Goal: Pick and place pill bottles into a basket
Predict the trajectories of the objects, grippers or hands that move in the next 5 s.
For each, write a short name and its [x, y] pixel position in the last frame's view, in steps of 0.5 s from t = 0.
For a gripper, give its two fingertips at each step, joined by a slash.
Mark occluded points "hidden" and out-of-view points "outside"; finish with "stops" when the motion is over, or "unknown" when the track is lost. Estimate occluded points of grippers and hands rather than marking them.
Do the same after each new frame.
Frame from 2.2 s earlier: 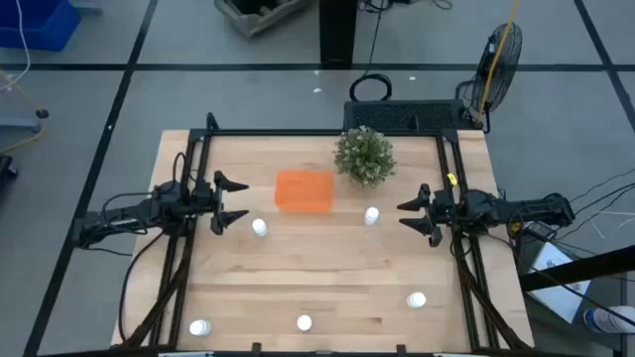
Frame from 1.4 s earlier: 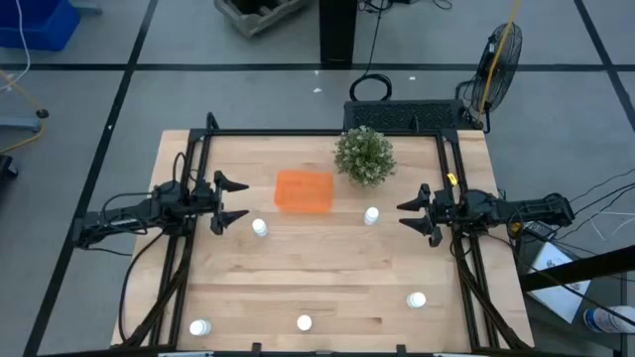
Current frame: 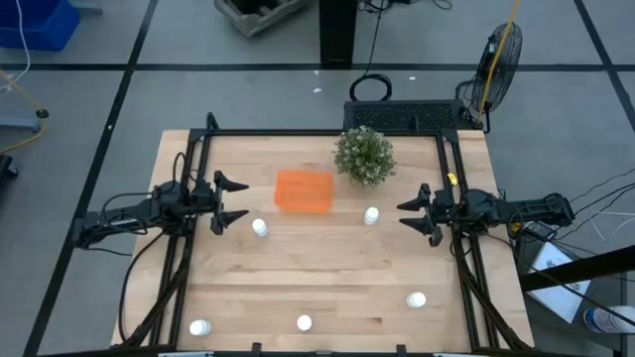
white pill bottle: [371, 216] [371, 216] [371, 216] [371, 216] [371, 216] [371, 216] [371, 216] [371, 216] [371, 216] [370, 215] [356, 213]
robot's right gripper: [397, 222]/[395, 210] [397, 216]/[396, 206] [395, 223]/[393, 213] [388, 224]/[388, 215] [371, 219]/[375, 206] [349, 211]/[359, 194] [361, 207]/[372, 194] [366, 212]/[377, 201] [368, 215]/[379, 204] [370, 216]/[377, 208] [355, 212]/[360, 205]

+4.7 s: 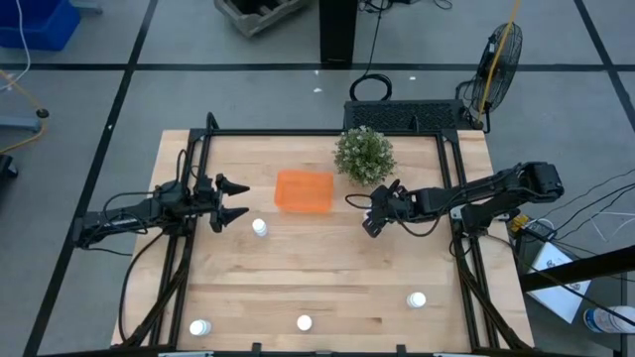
white pill bottle: [369, 214] [348, 211] [327, 201] [314, 188] [313, 178] [314, 184] [315, 186] stops
robot's right gripper: [367, 213]/[373, 208] [345, 215]/[349, 207] [327, 204]/[330, 195] [310, 186]/[314, 177] [313, 178]/[318, 170] [313, 188]/[318, 180] [313, 189]/[318, 181] [312, 190]/[318, 181] [311, 191]/[318, 181] [304, 194]/[310, 183] [309, 223]/[311, 212]

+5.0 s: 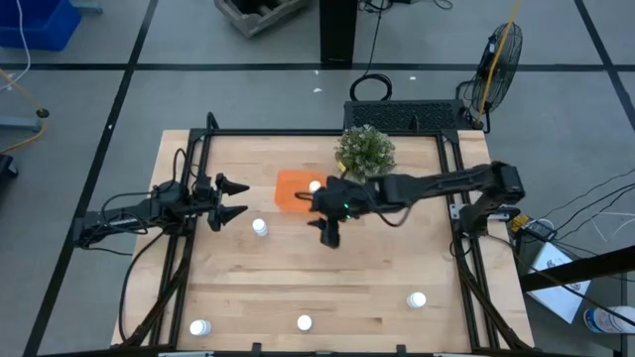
white pill bottle: [416, 299] [416, 299] hidden hidden hidden hidden hidden hidden [354, 243] [340, 219] [323, 192]
robot's right gripper: [309, 223]/[311, 212] [347, 263]/[353, 246] [383, 283]/[396, 269] [404, 297]/[418, 285] [410, 305]/[425, 295] [412, 306]/[426, 297] [414, 304]/[423, 298] [398, 287]/[406, 280] [363, 252]/[369, 244] [331, 222]/[335, 213] [323, 196]/[328, 187]

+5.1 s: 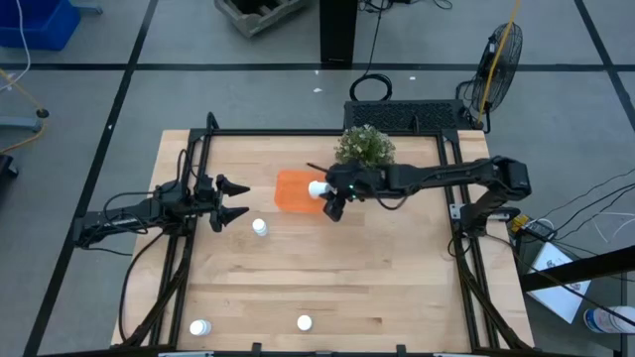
robot's right gripper: [321, 194]/[326, 185] [317, 195]/[322, 187] [320, 197]/[325, 189] [322, 201]/[327, 193] [320, 205]/[326, 195] [319, 204]/[326, 192] [321, 206]/[329, 193] [343, 233]/[344, 232] [374, 239]/[374, 239] [392, 226]/[392, 226] [403, 222]/[403, 222]

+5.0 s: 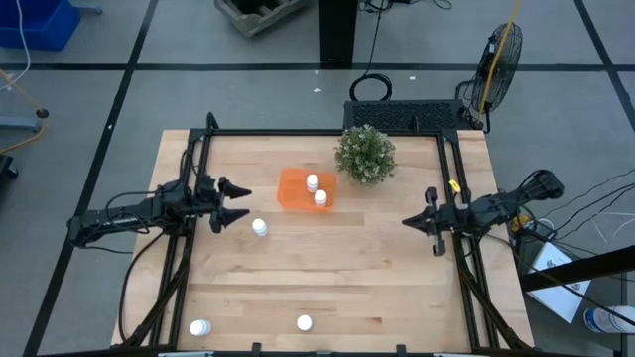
white pill bottle: [260, 227] [260, 227] [260, 227] [260, 227] [260, 227] [260, 227] [260, 226] [262, 225] [267, 220] [271, 206] [275, 192]
robot's left gripper: [252, 193]/[250, 211] [254, 197]/[253, 216] [254, 197]/[257, 216] [257, 207]/[260, 227] [258, 211]/[261, 232] [258, 213]/[262, 234] [260, 215]/[262, 232] [262, 218]/[264, 227] [267, 216]/[268, 225] [270, 206]/[271, 215] [269, 182]/[272, 191]

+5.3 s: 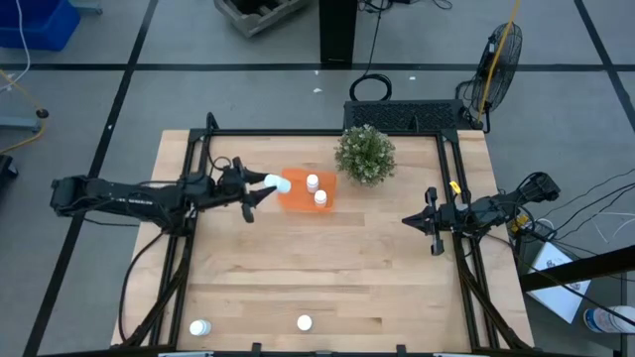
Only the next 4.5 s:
white pill bottle: [278, 183] [277, 164] [284, 162] [292, 172] [292, 179] stops
robot's left gripper: [274, 175]/[277, 186] [271, 155]/[276, 166] [280, 154]/[286, 164] [289, 164]/[294, 173] [292, 171]/[297, 180] [297, 175]/[300, 180] [296, 171]/[299, 177] [295, 165]/[299, 173] [291, 188]/[294, 199] [283, 244]/[277, 266]

